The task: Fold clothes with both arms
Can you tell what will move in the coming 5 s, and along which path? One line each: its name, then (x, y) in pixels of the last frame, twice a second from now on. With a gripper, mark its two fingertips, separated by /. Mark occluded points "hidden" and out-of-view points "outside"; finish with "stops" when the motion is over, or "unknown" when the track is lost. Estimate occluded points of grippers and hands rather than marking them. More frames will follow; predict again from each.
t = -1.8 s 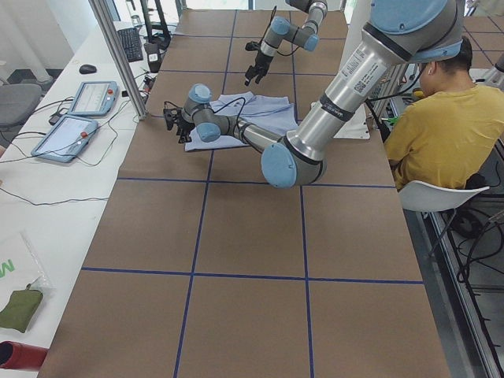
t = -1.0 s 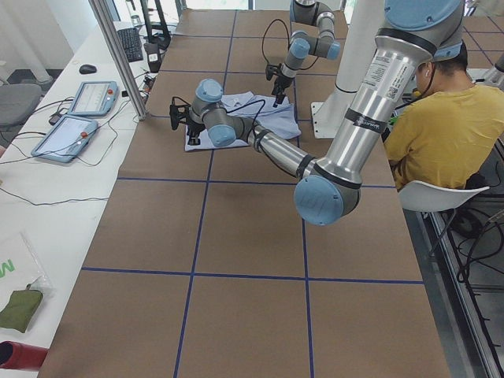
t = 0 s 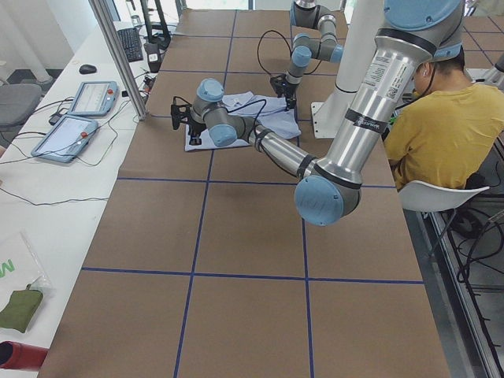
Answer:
robot's right gripper: (286, 111)/(279, 98) (284, 109)/(277, 96) (277, 100)/(272, 87) (275, 92)/(271, 80) (271, 91)/(267, 78) (256, 100)/(253, 87) (240, 101)/(237, 88) (232, 91)/(229, 79) (231, 90)/(230, 78) (248, 90)/(256, 83) (262, 91)/(274, 89)

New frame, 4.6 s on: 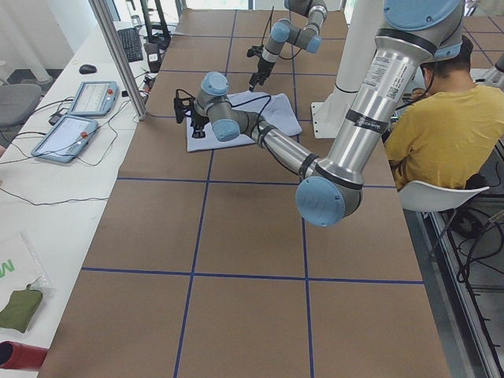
robot's right gripper: (251, 90)/(260, 85) (264, 91)/(275, 89) (272, 95)/(283, 93) (277, 97)/(287, 95) (278, 97)/(285, 96) (281, 97)/(282, 97) (282, 95)/(282, 95) (287, 96)/(287, 96) (282, 93)/(282, 93) (277, 93)/(283, 93) (278, 94)/(289, 92)

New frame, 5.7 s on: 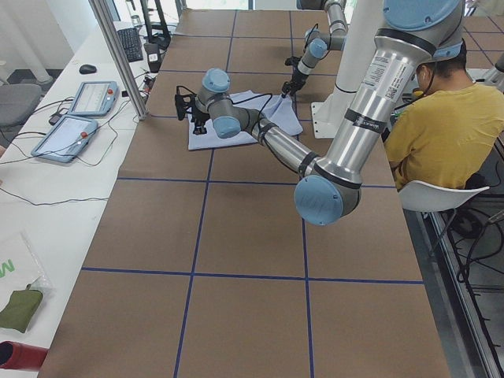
light blue shirt: (244, 120) (244, 120) (244, 120) (244, 120) (244, 120) (246, 119) (250, 117) stops
robot's left gripper: (195, 133)/(193, 123) (195, 133)/(194, 122) (195, 132)/(194, 122) (196, 132)/(194, 121) (197, 131)/(195, 120) (208, 125)/(205, 114) (256, 123)/(252, 113) (293, 130)/(288, 121) (302, 134)/(297, 125) (307, 136)/(302, 128) (310, 136)/(305, 128)
robot's right gripper: (283, 97)/(291, 96) (283, 98)/(290, 96) (283, 97)/(290, 96) (283, 97)/(289, 96) (286, 97)/(286, 97) (287, 95)/(287, 95) (298, 94)/(298, 94) (302, 95)/(302, 95) (298, 96)/(298, 96) stops

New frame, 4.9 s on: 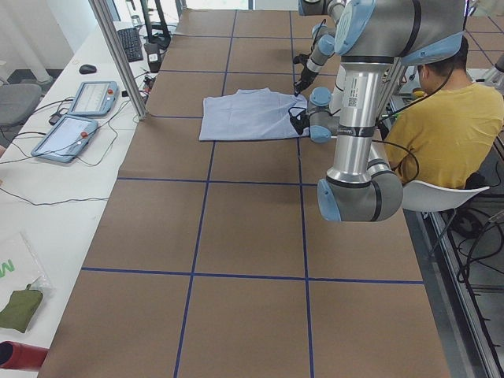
robot's left gripper: (310, 136)/(305, 128) (311, 136)/(306, 129) (310, 135)/(306, 130) (306, 127)/(306, 127) (299, 111)/(299, 110) (288, 104)/(288, 104) (296, 96)/(296, 96) (298, 97)/(298, 97) (274, 108)/(274, 108) (257, 110)/(257, 110) (239, 112)/(239, 112)
robot's right gripper: (296, 96)/(296, 96) (296, 96)/(296, 96) (296, 96)/(296, 96) (295, 95)/(295, 95) (292, 86)/(292, 86) (284, 70)/(285, 70) (295, 66)/(296, 66) (294, 58)/(294, 58) (269, 68)/(269, 68) (254, 74)/(254, 73) (245, 77)/(245, 77)

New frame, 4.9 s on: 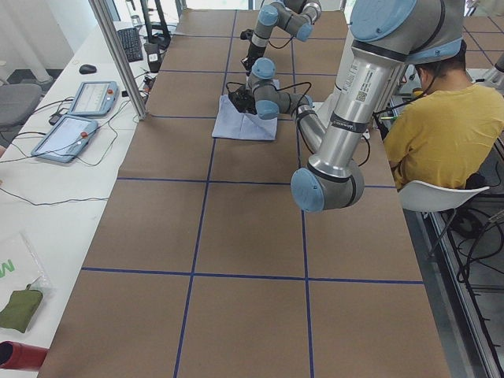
robot's left gripper: (244, 111)/(244, 111) (230, 113)/(230, 113) (218, 119)/(218, 119) (211, 123)/(210, 123) (199, 127)/(193, 117) (194, 129)/(189, 120) (198, 134)/(198, 134) (200, 166)/(201, 157) (197, 204)/(202, 192) (199, 235)/(212, 215) (202, 257)/(216, 234)
robot's right gripper: (248, 76)/(248, 76) (237, 80)/(238, 80) (230, 85)/(230, 85) (224, 89)/(229, 88) (216, 85)/(228, 82) (213, 79)/(226, 75) (218, 65)/(227, 59) (220, 47)/(226, 39) (226, 30)/(229, 23) (237, 18)/(237, 11) (241, 15)/(241, 8)

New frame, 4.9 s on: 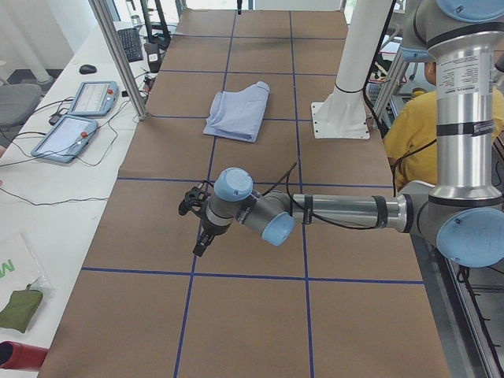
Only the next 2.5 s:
robot's left gripper: (200, 252)/(214, 230) (206, 261)/(217, 237) (208, 265)/(218, 240) (204, 257)/(214, 232) (199, 252)/(210, 226) (198, 249)/(209, 224)

